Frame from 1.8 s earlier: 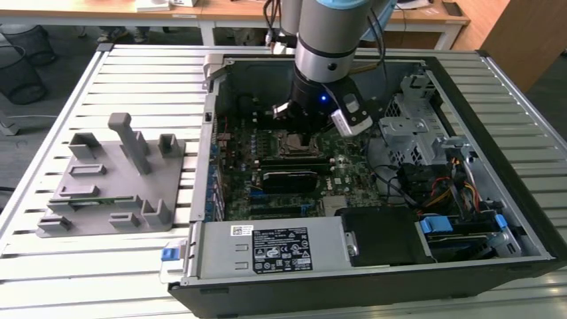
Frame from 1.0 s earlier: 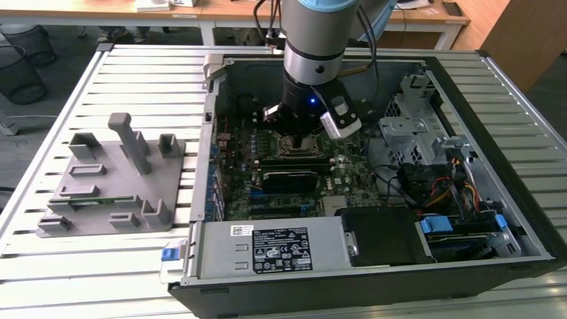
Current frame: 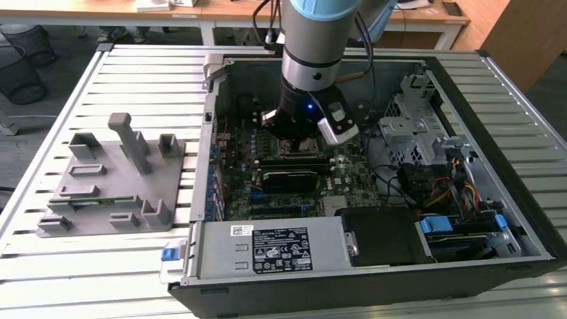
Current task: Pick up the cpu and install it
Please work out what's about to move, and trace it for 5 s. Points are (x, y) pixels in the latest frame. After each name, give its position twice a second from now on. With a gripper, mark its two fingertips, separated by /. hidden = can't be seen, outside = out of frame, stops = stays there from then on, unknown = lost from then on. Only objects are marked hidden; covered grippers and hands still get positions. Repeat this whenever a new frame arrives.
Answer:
gripper: (293, 153)/(293, 153) (293, 155)/(292, 155) (292, 157)/(291, 157) (291, 158)/(290, 158) (290, 157)/(290, 157) (289, 158)/(289, 158) (288, 160)/(288, 160) stops

